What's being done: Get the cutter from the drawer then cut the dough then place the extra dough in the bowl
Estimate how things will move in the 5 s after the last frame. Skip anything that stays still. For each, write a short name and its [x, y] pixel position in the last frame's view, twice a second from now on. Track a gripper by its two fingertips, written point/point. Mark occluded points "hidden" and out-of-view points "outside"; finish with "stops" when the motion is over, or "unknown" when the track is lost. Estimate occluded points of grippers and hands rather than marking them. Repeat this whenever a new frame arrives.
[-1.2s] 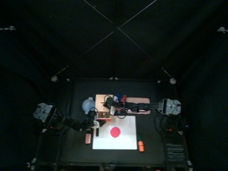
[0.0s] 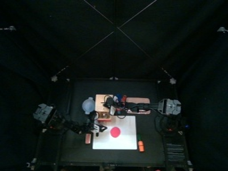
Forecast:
metal cookie cutter: [104, 116] [104, 116] [104, 116] hidden hidden hidden hidden hidden hidden hidden [117, 117]
left gripper: [107, 127]/[107, 129] [103, 128]/[102, 133] [99, 127]/[98, 135] [97, 123]/[96, 133] [95, 119]/[93, 130] [94, 117]/[92, 129] [94, 117]/[92, 129] [94, 117]/[92, 129] [94, 117]/[92, 129] [94, 117]/[92, 129] [94, 115]/[93, 126]
right gripper: [103, 105]/[104, 104] [103, 105]/[104, 104] [103, 106]/[104, 104] [103, 110]/[104, 108] [103, 114]/[103, 112] [103, 116]/[103, 114] [104, 116]/[104, 114] [103, 116]/[103, 114] [103, 115]/[103, 113] [105, 114]/[105, 113] [116, 116]/[116, 115]

